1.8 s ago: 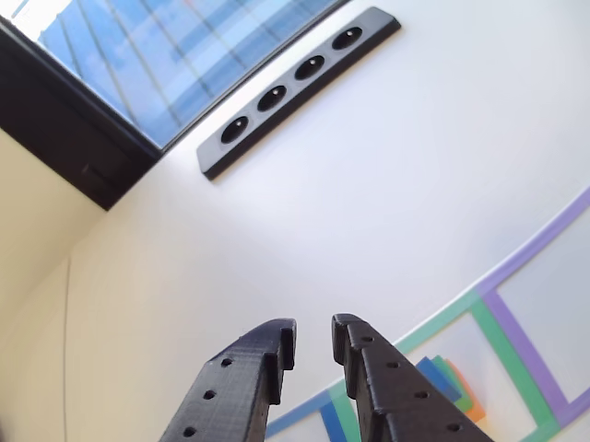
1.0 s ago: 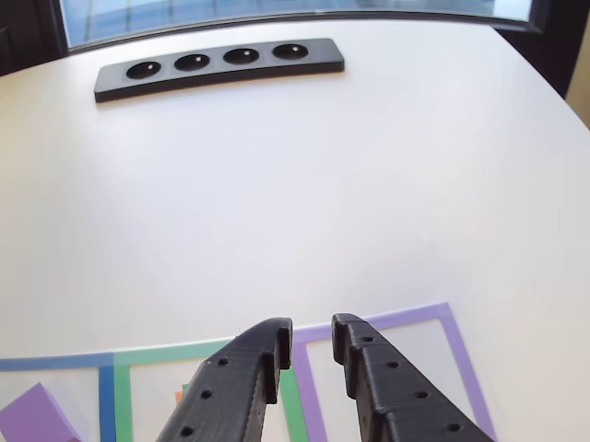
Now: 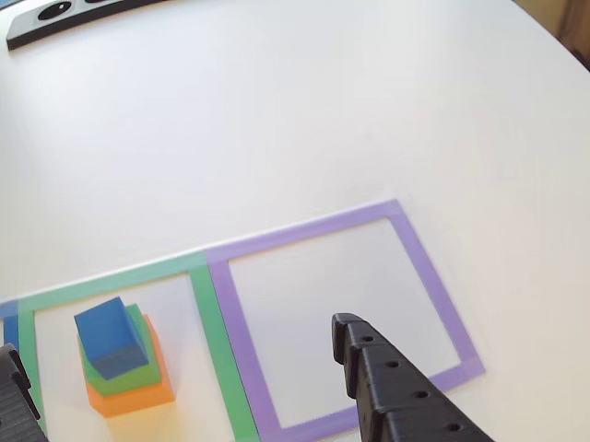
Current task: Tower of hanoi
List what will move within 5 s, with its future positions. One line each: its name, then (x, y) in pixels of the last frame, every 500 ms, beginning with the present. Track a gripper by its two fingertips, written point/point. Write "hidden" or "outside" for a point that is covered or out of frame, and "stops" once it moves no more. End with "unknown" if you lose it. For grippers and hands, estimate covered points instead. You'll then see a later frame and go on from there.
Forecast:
small blue cube: (112, 338) (132, 330) (153, 322) (177, 344) (205, 357) (236, 367) (255, 363) (271, 353) (278, 341) (285, 334) (289, 332)
green cube: (120, 351) (139, 348) (158, 345) (180, 366) (205, 378) (231, 389) (248, 384) (261, 373) (266, 362) (275, 357) (285, 381)
black robot gripper: (9, 346)/(339, 317) (5, 349)/(339, 317) (1, 351)/(339, 317) (0, 352)/(339, 317) (0, 352)/(339, 317) (0, 351)/(339, 317) (33, 339)/(339, 317) (83, 328)/(339, 317) (144, 320)/(339, 317) (208, 317)/(342, 317) (232, 317)/(344, 317)

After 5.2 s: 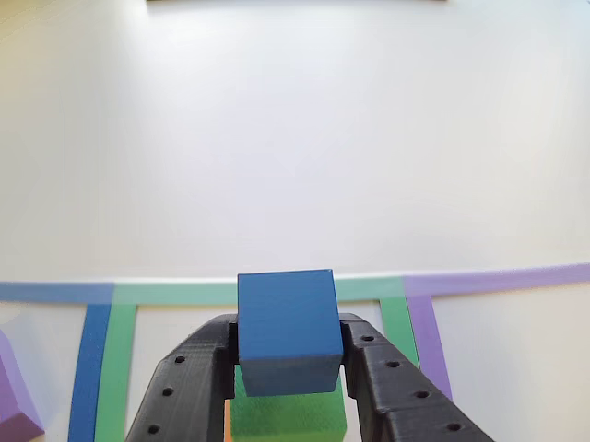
small blue cube: (289, 332) (289, 332) (289, 332) (289, 332) (289, 332) (289, 332) (289, 332) (287, 335) (245, 333) (186, 315) (118, 304)
green cube: (288, 397) (279, 434) (276, 330) (349, 222) (504, 342) (588, 410) hidden hidden hidden hidden (313, 310)
black robot gripper: (232, 317)/(344, 317) (232, 317)/(344, 317) (232, 317)/(344, 317) (232, 317)/(344, 317) (232, 317)/(344, 317) (232, 317)/(344, 317) (232, 317)/(344, 317) (229, 317)/(342, 317) (211, 318)/(340, 317) (259, 320)/(339, 317) (246, 322)/(339, 317)

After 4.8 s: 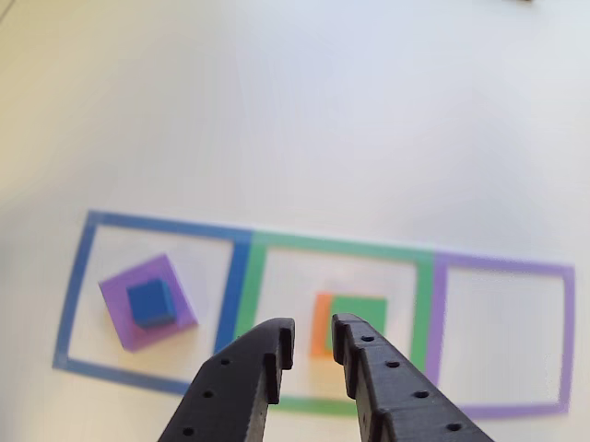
small blue cube: (151, 304) (67, 305) (0, 306) hidden hidden hidden hidden hidden hidden hidden hidden
green cube: (356, 325) (249, 288) (151, 275) (132, 337) (169, 347) (182, 355) (200, 368) (219, 359) (234, 351) (268, 351) (270, 350)
black robot gripper: (288, 321)/(339, 317) (184, 323)/(339, 317) (80, 329)/(339, 317) (11, 347)/(339, 317) (0, 350)/(339, 317) (0, 351)/(339, 317) (0, 351)/(339, 317) (15, 345)/(339, 317) (88, 326)/(339, 317) (182, 317)/(339, 317) (189, 317)/(341, 317)

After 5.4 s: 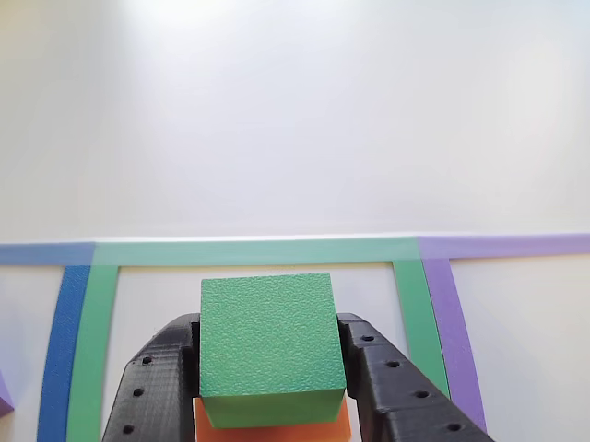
green cube: (272, 350) (272, 350) (272, 350) (272, 350) (272, 350) (272, 350) (272, 350) (272, 350) (266, 356) (265, 425) (345, 376)
black robot gripper: (195, 317)/(343, 317) (195, 317)/(343, 317) (195, 317)/(343, 317) (195, 317)/(343, 317) (195, 317)/(343, 317) (195, 317)/(343, 317) (195, 317)/(343, 317) (195, 317)/(343, 317) (158, 319)/(339, 317) (136, 320)/(339, 317) (191, 320)/(339, 317)

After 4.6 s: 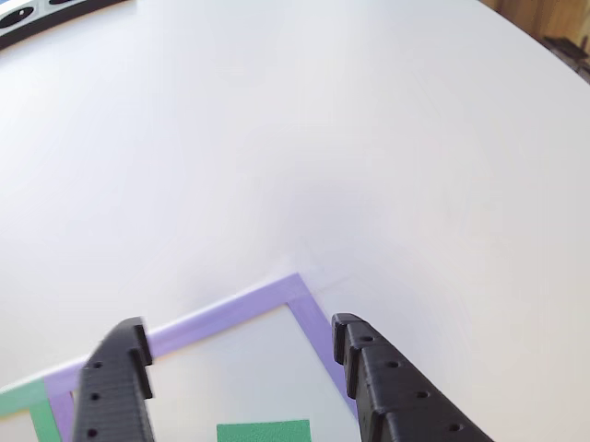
small blue cube: hidden hidden (63, 261) (128, 228) (175, 261) (187, 294) (195, 318) (192, 345) (223, 348) (254, 334) (282, 328)
green cube: (265, 440) (365, 359) (465, 276) (559, 297) hidden hidden hidden hidden hidden hidden hidden
black robot gripper: (136, 320)/(339, 317) (205, 320)/(339, 317) (274, 321)/(339, 317) (157, 323)/(339, 317) (61, 333)/(339, 317) (34, 339)/(339, 317) (15, 345)/(339, 317) (8, 346)/(339, 317) (7, 346)/(339, 317) (10, 345)/(339, 317) (79, 330)/(341, 317)

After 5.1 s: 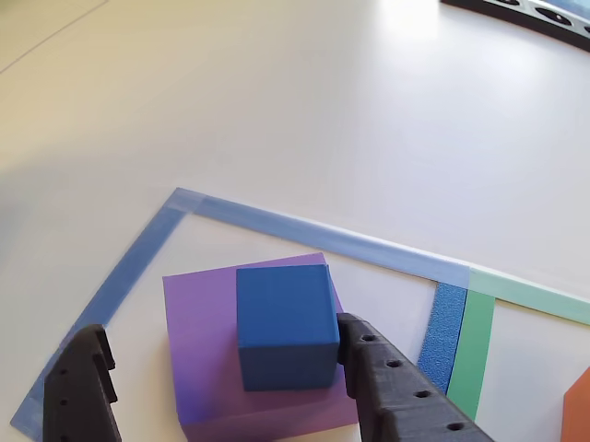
green cube: hidden hidden hidden hidden (539, 373) (334, 237) (237, 300) (155, 365) (140, 402) (191, 386) (252, 375)
black robot gripper: (96, 326)/(342, 317) (197, 317)/(345, 317) (232, 317)/(345, 317) stops

